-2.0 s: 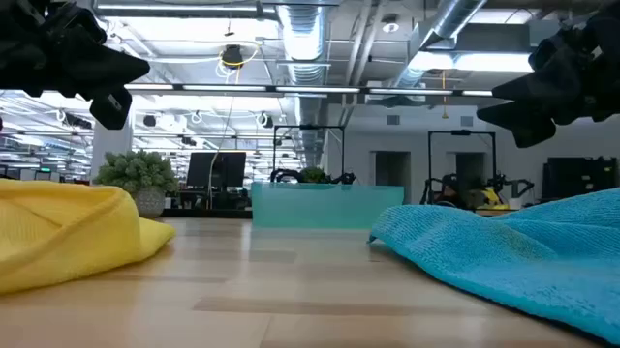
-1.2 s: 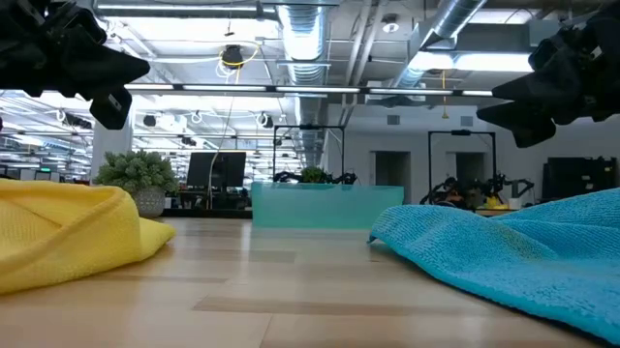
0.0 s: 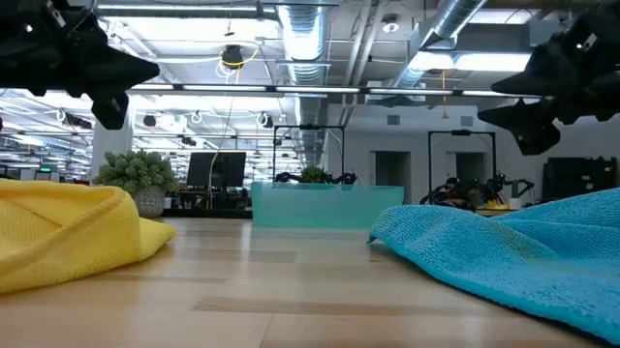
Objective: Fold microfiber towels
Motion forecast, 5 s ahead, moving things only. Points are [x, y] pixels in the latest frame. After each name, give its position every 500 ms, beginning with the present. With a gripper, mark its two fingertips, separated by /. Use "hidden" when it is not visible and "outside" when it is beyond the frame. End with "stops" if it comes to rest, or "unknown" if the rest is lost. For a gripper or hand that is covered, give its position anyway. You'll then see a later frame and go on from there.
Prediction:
robot's left gripper: [158, 67]/[158, 67] [164, 61]/[164, 61] [164, 30]/[153, 1] [143, 51]/[130, 17] [96, 67]/[66, 31] [100, 69]/[68, 38] [96, 69]/[67, 36] [96, 69]/[66, 36] [101, 70]/[73, 38] [83, 110]/[38, 89] [27, 124]/outside
robot's right gripper: [490, 91]/[476, 119] [480, 66]/[469, 95] [463, 27]/[458, 52] [412, 53]/[406, 77] [292, 33]/[293, 59] [126, 21]/[156, 63] outside outside outside/[0, 279] outside outside

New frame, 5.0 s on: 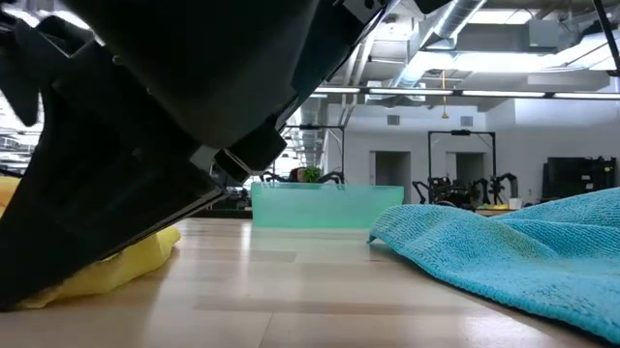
yellow microfiber towel: [65, 241] [65, 241] [65, 241] [64, 238] [64, 236] [69, 213] [102, 108] [184, 102] [273, 111] [294, 102] [303, 101]
robot's left gripper: [27, 124]/outside outside outside [1, 187]/outside outside outside [112, 20]/[112, 20] [202, 2]/[202, 2] outside outside outside
robot's right gripper: outside outside outside outside outside outside outside outside [381, 7]/[380, 6] outside outside

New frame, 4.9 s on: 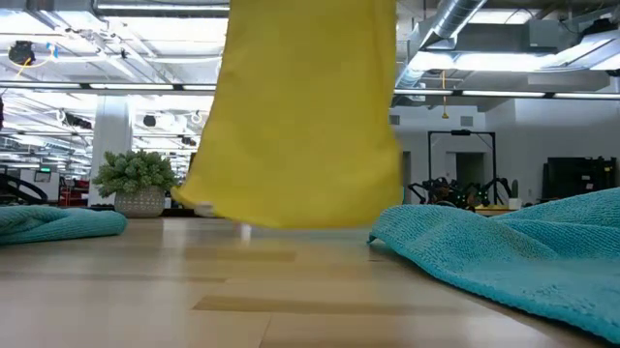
yellow microfiber towel: [301, 102] [308, 97] [266, 106] [204, 180] [167, 223] [169, 222] [171, 222] [172, 222] [187, 203] [210, 178] [245, 146]
robot's left gripper: outside outside [125, 2]/[125, 2] [75, 38]/[75, 38] [77, 35]/[77, 35] [81, 36]/[81, 36] [80, 36]/[80, 36] [82, 36]/[82, 36] [82, 36]/[82, 36] [84, 32]/[84, 32] outside
robot's right gripper: outside outside outside outside outside outside/[140, 3] outside/[118, 242] outside/[131, 327] outside [290, 110]/[290, 110] outside

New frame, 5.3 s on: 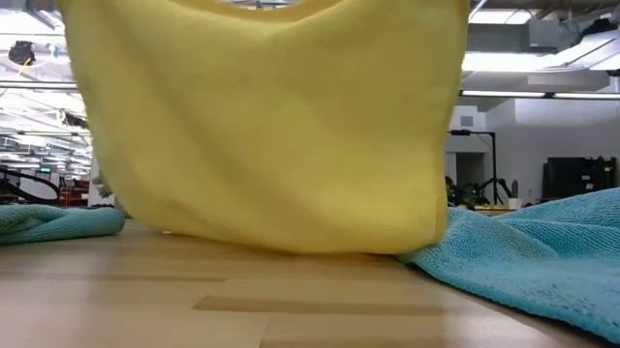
yellow microfiber towel: [271, 121] [262, 107] [237, 116] [220, 166] [202, 199] [194, 212] [194, 219] [194, 226] stops
robot's left gripper: outside outside outside outside [71, 122]/[71, 122] [96, 157]/[96, 157] [115, 166]/[115, 166] [118, 175]/[118, 175] [136, 160]/[130, 176] [102, 73]/[83, 77] [2, 102]/outside
robot's right gripper: outside outside outside [408, 51]/[408, 51] [387, 139]/[387, 139] [378, 174]/[378, 174] [375, 173]/[375, 173] [375, 195]/[375, 191] [372, 190]/[371, 183] [373, 68]/[368, 69] [364, 135]/[351, 126]

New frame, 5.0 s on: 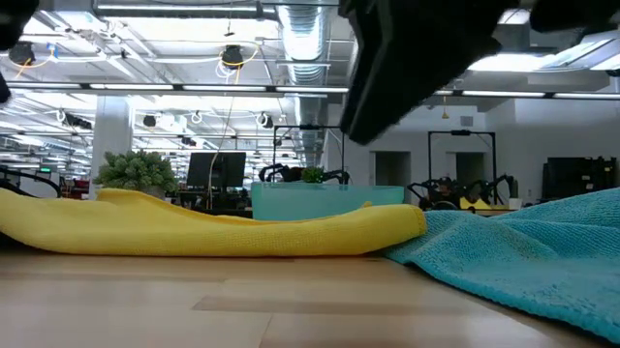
yellow microfiber towel: [194, 230] [194, 230] [196, 233] [196, 233] [200, 232] [217, 222] [229, 199] [238, 196] [244, 206] [250, 213] [255, 218]
robot's left gripper: [2, 102]/outside [0, 130]/outside outside [13, 203]/outside [26, 214]/[24, 216] [39, 167]/[38, 167] [79, 129]/[79, 129] [106, 159]/[105, 159] [126, 189]/[125, 189] [151, 184]/[150, 186] [168, 174]/[161, 191]
robot's right gripper: [364, 135]/[351, 126] [372, 196]/[357, 182] [403, 258]/[388, 237] [403, 258]/[387, 237] [402, 253]/[396, 244] [387, 219]/[385, 217] [370, 152]/[369, 152] [358, 171]/[358, 170] [355, 176]/[355, 175] [366, 197]/[366, 195] [365, 200]/[366, 196]

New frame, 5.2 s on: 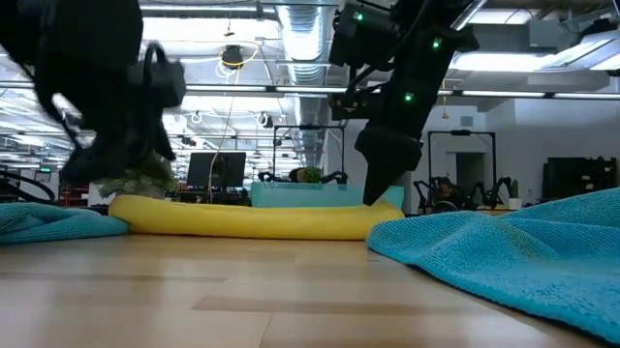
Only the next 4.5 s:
yellow microfiber towel: [257, 220] [257, 220] [258, 221] [260, 220] [263, 218] [281, 224] [289, 224] [294, 221] [283, 210] [263, 203]
robot's left gripper: [173, 157]/[168, 173] [181, 79]/[178, 75] [180, 117]/[177, 114] [178, 161]/[175, 164] [181, 224]/[177, 230] [212, 228]/[211, 231] [219, 230]/[219, 232] [219, 231]/[218, 232] [224, 228]/[223, 229] [237, 218]/[237, 219]
robot's right gripper: [368, 203]/[370, 197] [370, 164]/[386, 166] [362, 192]/[388, 200] [349, 230]/[376, 236] [357, 232]/[381, 236] [411, 232]/[433, 230] [418, 240]/[439, 238] [401, 210]/[404, 211] [326, 154]/[329, 156] [278, 137]/[280, 139]

